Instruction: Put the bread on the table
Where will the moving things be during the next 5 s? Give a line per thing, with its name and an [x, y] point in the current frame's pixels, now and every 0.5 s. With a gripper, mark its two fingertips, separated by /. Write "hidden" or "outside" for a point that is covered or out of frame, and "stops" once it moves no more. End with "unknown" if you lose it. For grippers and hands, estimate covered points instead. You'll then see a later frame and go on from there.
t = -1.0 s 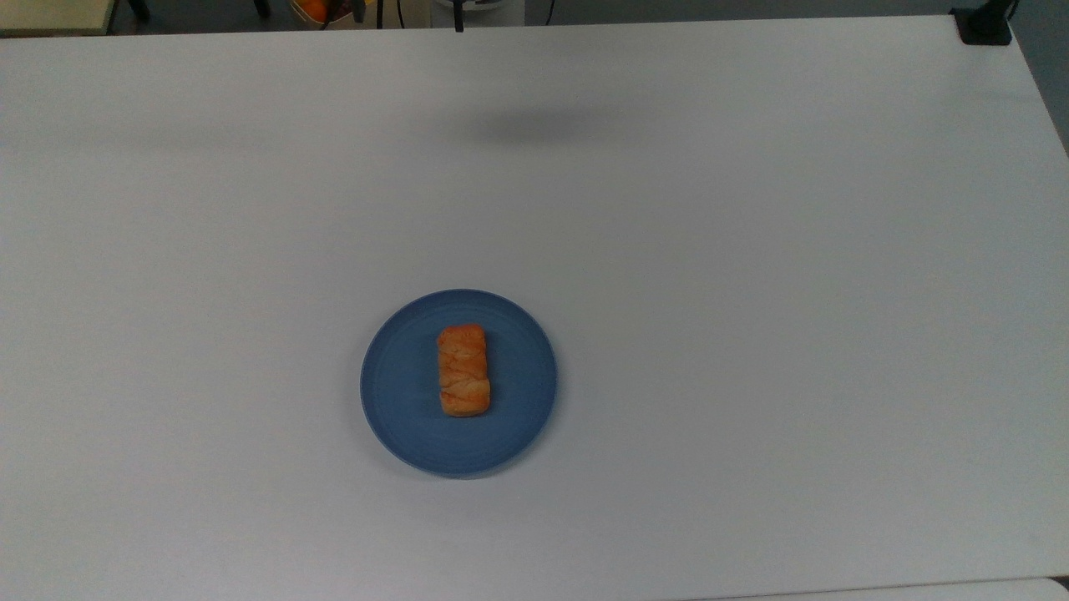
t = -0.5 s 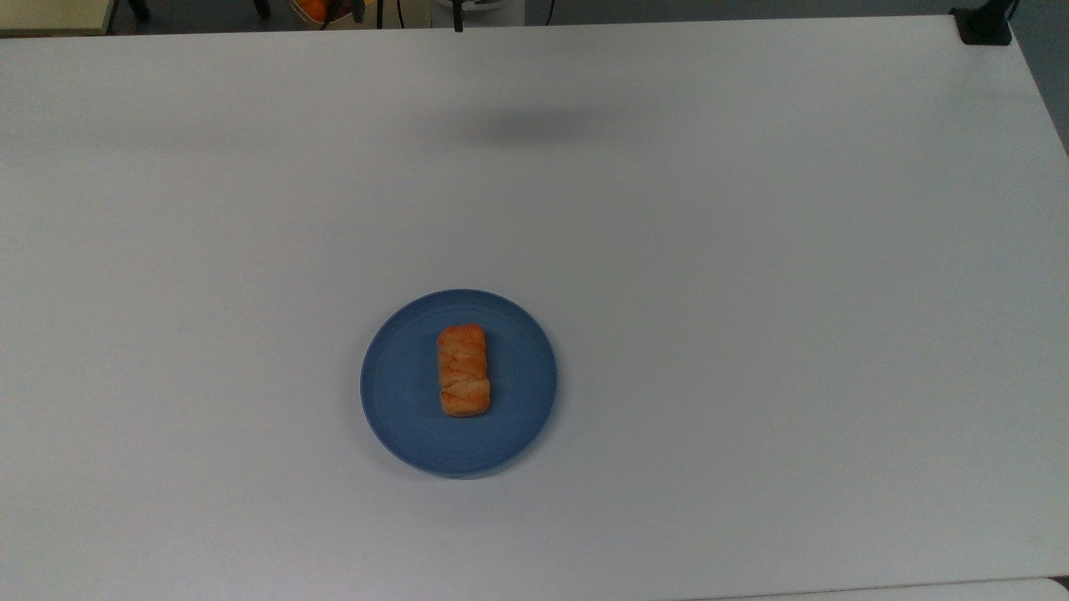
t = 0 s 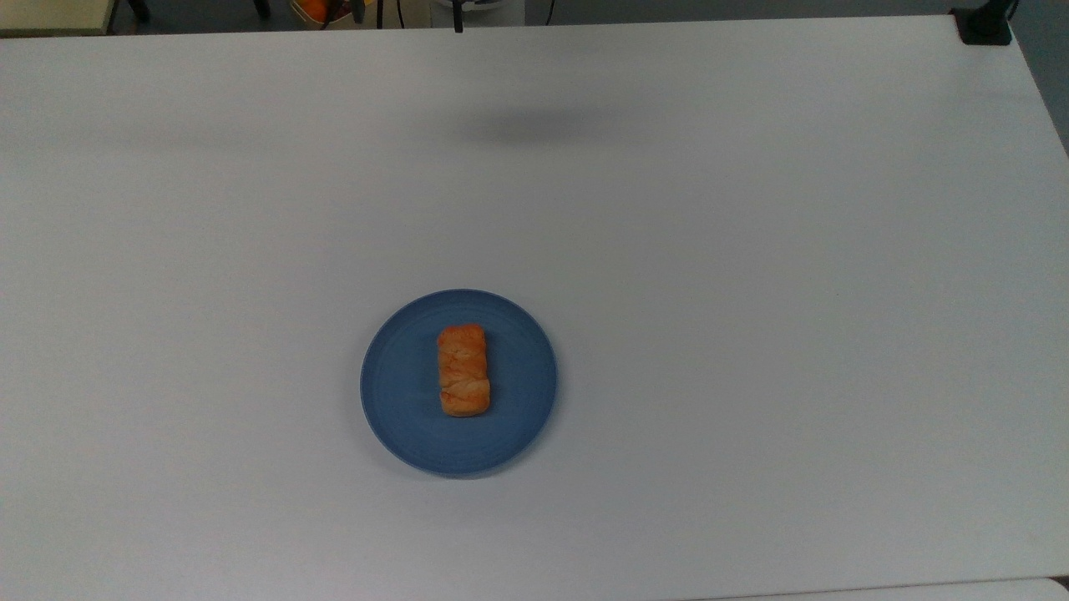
bread pastry: [464, 371] [464, 371] [464, 371] [464, 371] [464, 371] [465, 371] [466, 375] [451, 354] [362, 251] [291, 183] [260, 173]
gripper: [363, 17]/[454, 26] [363, 31]/[454, 40] [364, 144]/[455, 152] [380, 280]/[465, 286] [409, 344]/[488, 347] [430, 370]/[502, 371] [450, 380]/[481, 380] [439, 362]/[468, 363] [344, 250]/[372, 253] [273, 183]/[300, 184] [241, 173]/[275, 174]

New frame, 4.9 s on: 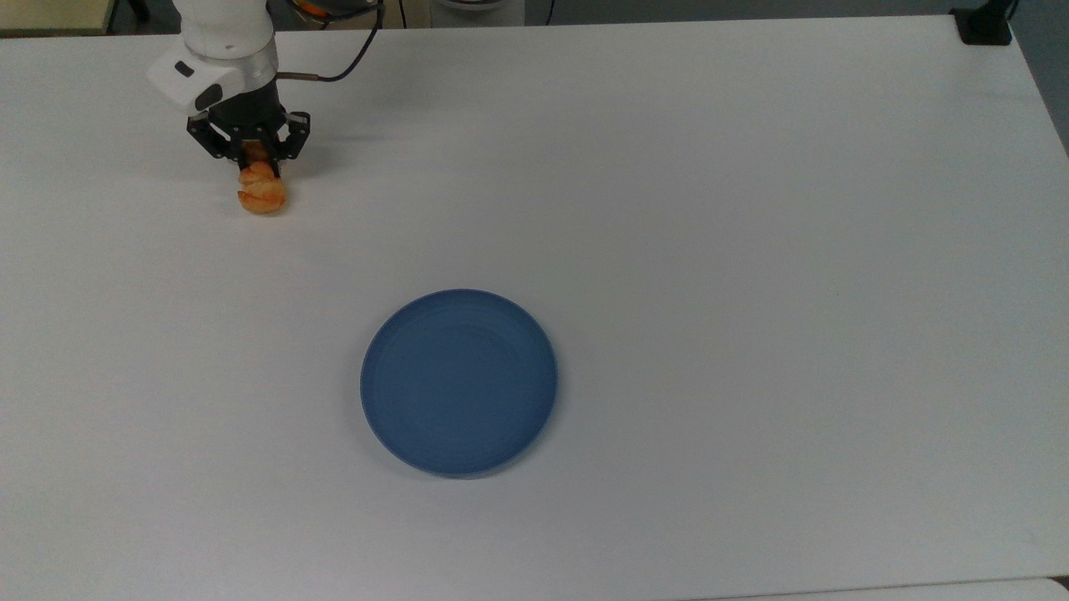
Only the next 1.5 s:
gripper: [245, 174]/[273, 174] [220, 157]/[291, 158] [278, 145]/[362, 144] [378, 109]/[468, 109]

